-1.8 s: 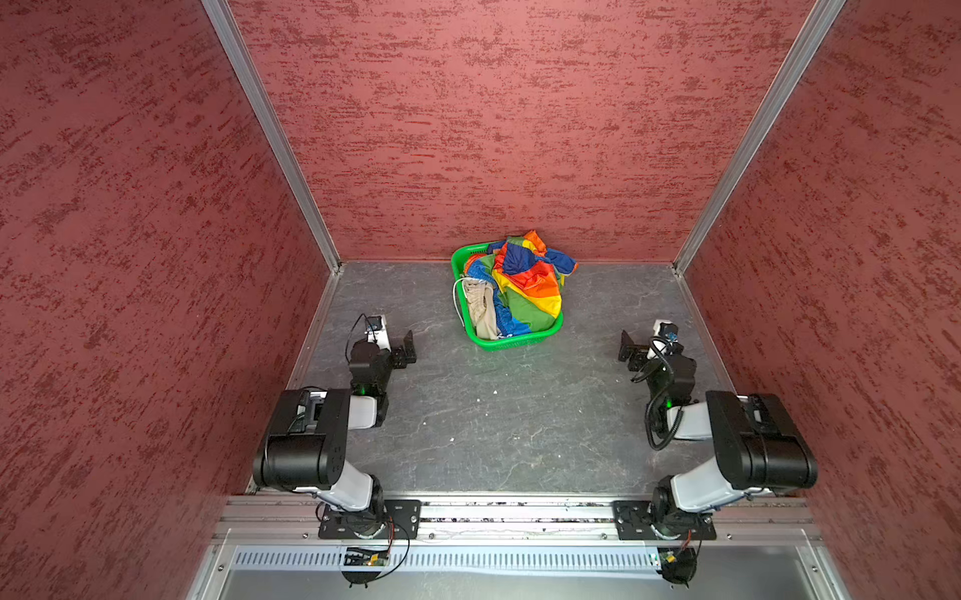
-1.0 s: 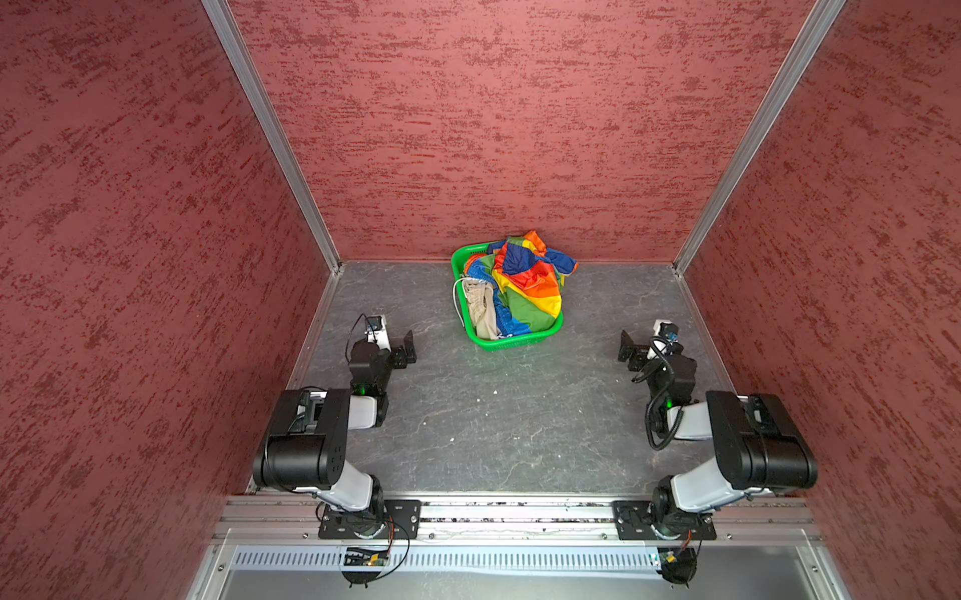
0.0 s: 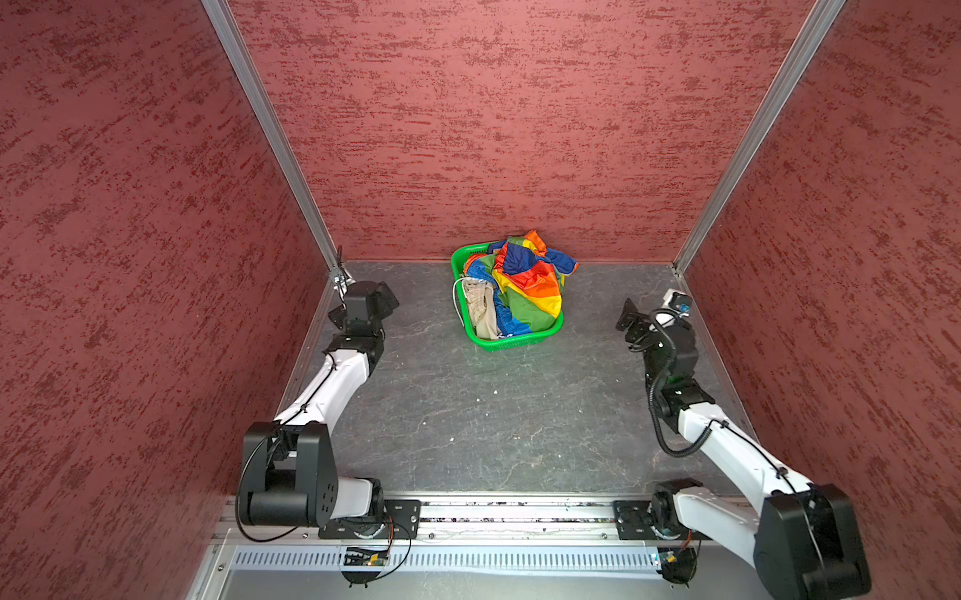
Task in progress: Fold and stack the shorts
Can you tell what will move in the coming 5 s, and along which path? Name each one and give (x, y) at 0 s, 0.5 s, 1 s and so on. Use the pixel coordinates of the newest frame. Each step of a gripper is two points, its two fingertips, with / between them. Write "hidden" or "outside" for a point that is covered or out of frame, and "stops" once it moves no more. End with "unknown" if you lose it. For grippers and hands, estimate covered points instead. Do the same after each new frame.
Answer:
rainbow striped shorts: (521, 282) (521, 282) (521, 282) (543, 296) (558, 298) (570, 298) (593, 298) (608, 300) (612, 294) (621, 248) (590, 229)
green plastic basket: (508, 295) (508, 295) (508, 295) (530, 315) (549, 323) (565, 327) (600, 329) (623, 330) (629, 330) (638, 331) (640, 331)
beige drawstring shorts: (483, 307) (483, 307) (483, 307) (509, 325) (534, 334) (557, 339) (598, 342) (620, 343) (628, 342) (637, 341) (638, 340)
robot's left gripper: (345, 306)/(379, 287) (373, 315)/(397, 298) (398, 321)/(418, 305) (403, 316)/(422, 301) (449, 303)/(469, 291) (488, 316)/(500, 310) (537, 338)/(551, 333) (547, 341)/(565, 336) (553, 333)/(565, 330) (569, 342)/(584, 339) (532, 284)/(559, 276)
robot's right gripper: (625, 301)/(663, 311) (507, 326)/(536, 319) (454, 330)/(476, 320) (502, 364)/(510, 358) (592, 345)/(624, 350) (611, 335)/(635, 350) (608, 301)/(636, 314) (613, 305)/(630, 314) (633, 264)/(634, 264) (660, 179)/(660, 179) (628, 147)/(628, 147)

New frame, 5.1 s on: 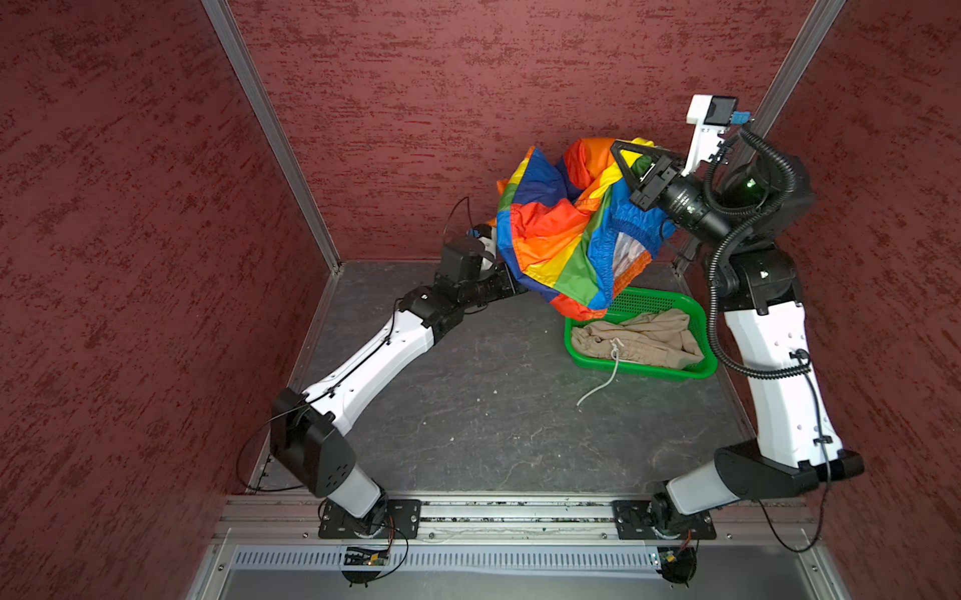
rainbow striped shorts: (581, 226) (509, 258) (483, 313) (480, 322) (475, 326) (472, 325) (461, 325) (484, 312) (486, 344) (486, 357) (486, 357)
robot's left gripper: (513, 279)/(544, 269) (430, 311)/(443, 301) (383, 330)/(398, 313) (423, 316)/(446, 298) (475, 291)/(503, 282) (477, 297)/(486, 294) (440, 323)/(442, 322) (401, 277)/(420, 256) (434, 261)/(449, 244) (474, 275)/(488, 266) (526, 326)/(554, 342)
robot's right gripper: (613, 145)/(614, 145) (537, 172)/(537, 172) (451, 277)/(470, 271) (524, 326)/(549, 322) (534, 347)/(556, 348) (512, 360)/(532, 363) (513, 322)/(514, 322) (494, 245)/(494, 245) (504, 340)/(504, 340) (535, 361)/(552, 355) (604, 340)/(623, 348)

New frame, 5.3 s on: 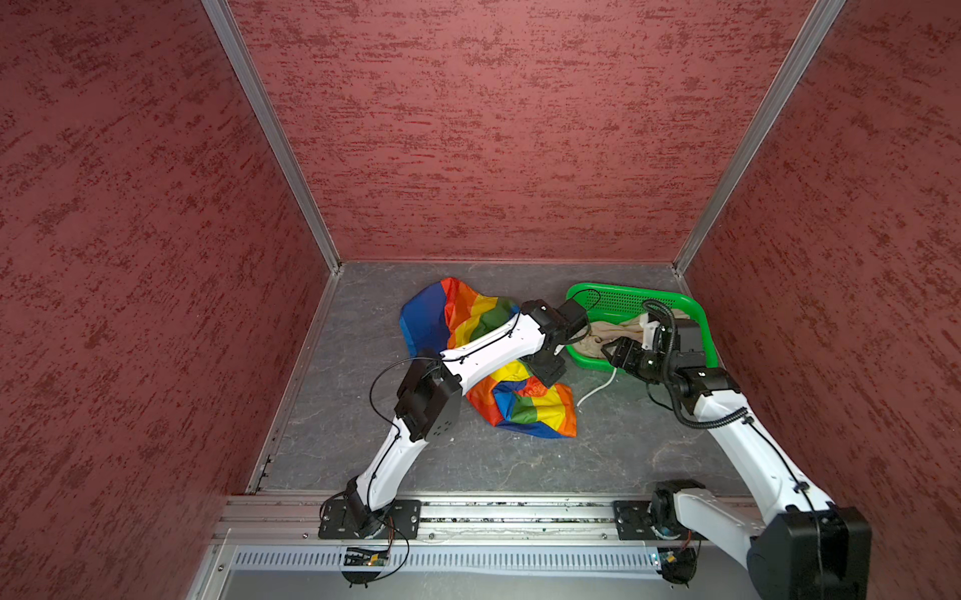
rainbow striped shorts: (486, 357) (481, 354) (473, 352) (464, 357) (456, 362) (451, 366) (452, 367) (453, 363) stops
robot's left gripper: (523, 356)/(546, 379) (512, 326)/(513, 326) (419, 340)/(419, 339) (408, 359)/(409, 357) (409, 366)/(419, 349) (413, 316)/(425, 305) (416, 361)/(442, 351) (444, 371)/(449, 370) (430, 371)/(454, 367) (448, 384)/(454, 382) (445, 296)/(447, 295)
robot's right gripper: (601, 348)/(620, 358) (588, 351)/(602, 354) (511, 363)/(534, 352) (440, 387)/(460, 364) (436, 389)/(436, 389) (452, 417)/(453, 417) (463, 413)/(463, 412) (468, 410)/(468, 410) (474, 402)/(475, 402) (475, 401)/(475, 401) (486, 387)/(500, 377)

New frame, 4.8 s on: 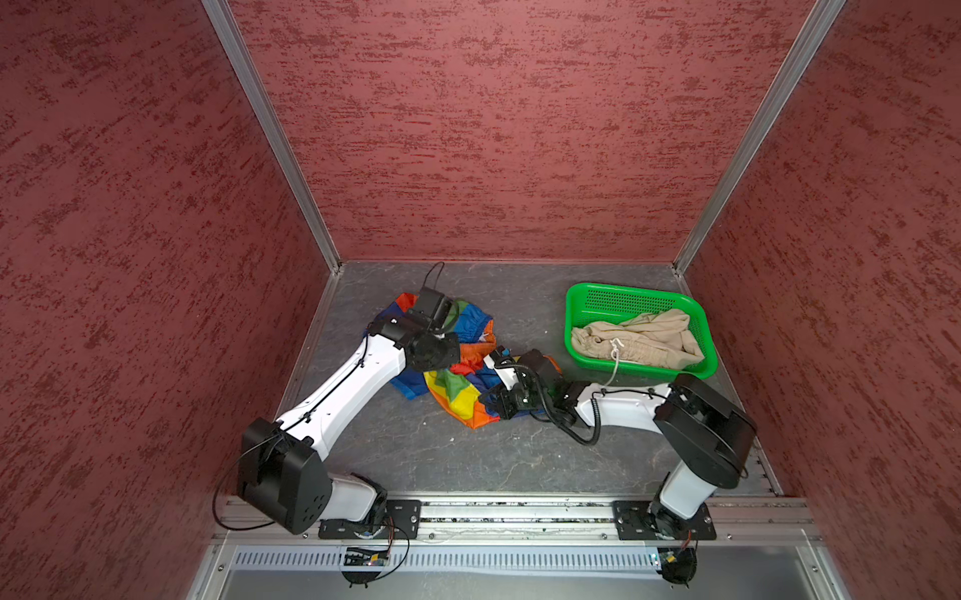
rainbow striped shorts: (453, 358) (449, 353) (446, 352) (441, 342) (467, 272) (493, 246) (503, 256) (475, 279) (498, 214) (484, 323) (480, 338)
robot's left gripper: (449, 358)/(450, 358) (447, 279)/(448, 279) (444, 278)/(445, 277) (435, 269)/(437, 269) (387, 186)/(388, 185) (407, 173)/(409, 173) (409, 207)/(410, 207) (402, 193)/(403, 193) (402, 188)/(404, 188) (409, 376)/(410, 376) (406, 396)/(407, 396)
robot's right gripper: (479, 399)/(482, 397) (516, 388)/(531, 381) (527, 414)/(549, 404) (529, 400)/(529, 400) (588, 218)/(588, 218) (615, 133)/(615, 134) (618, 164)/(619, 164) (567, 185)/(567, 185) (617, 164)/(617, 164) (552, 378)/(552, 378) (548, 390)/(548, 390)

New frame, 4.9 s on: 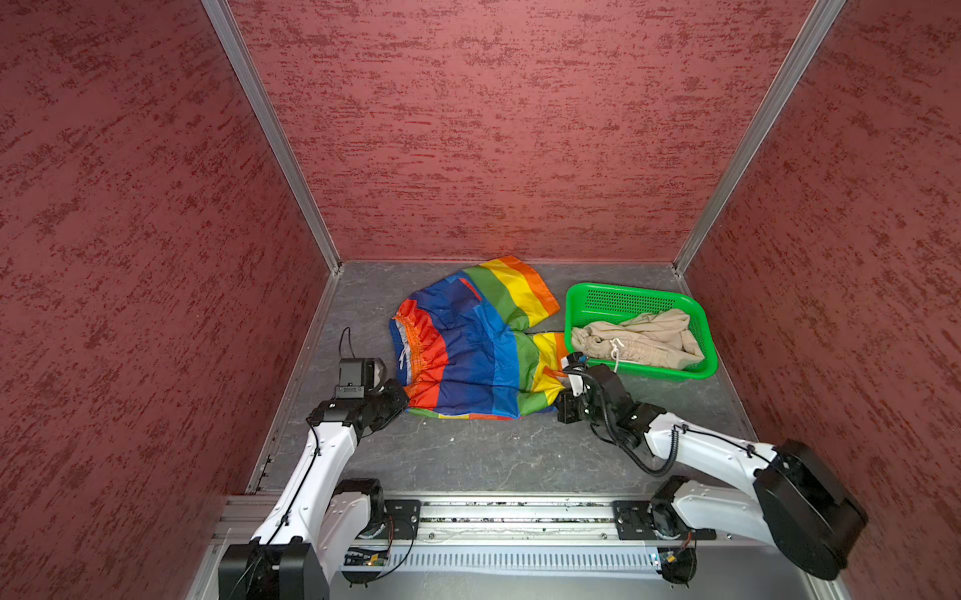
rainbow striped shorts: (478, 343) (502, 303) (534, 284) (503, 307) (519, 286) (548, 272) (516, 312) (475, 345) (458, 350) stops
robot's left gripper: (407, 400)/(408, 399) (400, 281)/(402, 280) (409, 224)/(410, 224) (391, 244)/(392, 244) (391, 268)/(392, 267) (394, 223)/(395, 222) (377, 256)/(377, 255) (378, 317)/(379, 316) (357, 311)/(366, 298) (348, 312)/(366, 288) (373, 354)/(395, 332)
robot's right gripper: (550, 397)/(550, 397) (591, 245)/(591, 245) (743, 179)/(743, 179) (656, 140)/(657, 141) (651, 172)/(651, 172) (751, 150)/(751, 150) (684, 130)/(684, 130) (516, 237)/(516, 237) (511, 241)/(533, 243) (509, 255)/(529, 254) (506, 294)/(525, 291)

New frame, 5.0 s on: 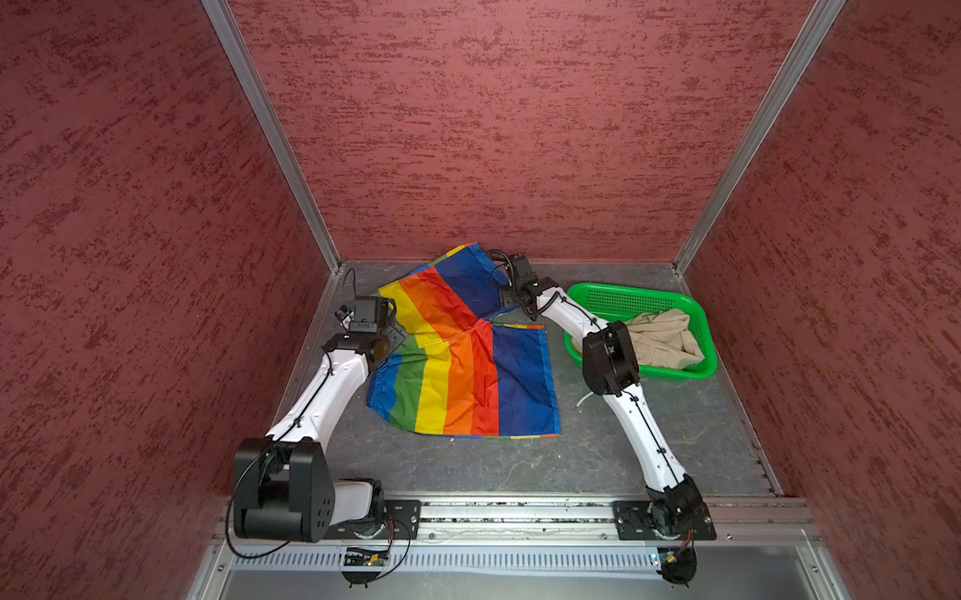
rainbow striped shorts: (455, 346) (462, 358) (470, 369) (475, 376) (475, 376) (475, 376) (475, 375) (464, 358) (458, 347) (454, 344) (448, 341)
robot's left gripper: (373, 354)/(395, 332) (363, 379)/(385, 355) (364, 393)/(375, 382) (365, 422)/(383, 405) (371, 420)/(388, 404) (373, 416)/(386, 403) (377, 411)/(380, 408) (373, 389)/(373, 389) (361, 373)/(362, 372) (356, 353)/(356, 353) (347, 343)/(348, 343)
robot's right gripper: (506, 294)/(525, 291) (525, 310)/(525, 310) (549, 336)/(558, 334) (524, 383)/(549, 365) (514, 492)/(530, 465) (529, 514)/(543, 486) (528, 493)/(528, 493) (529, 439)/(529, 439) (560, 393)/(560, 393) (544, 299)/(544, 299) (500, 263)/(501, 263)

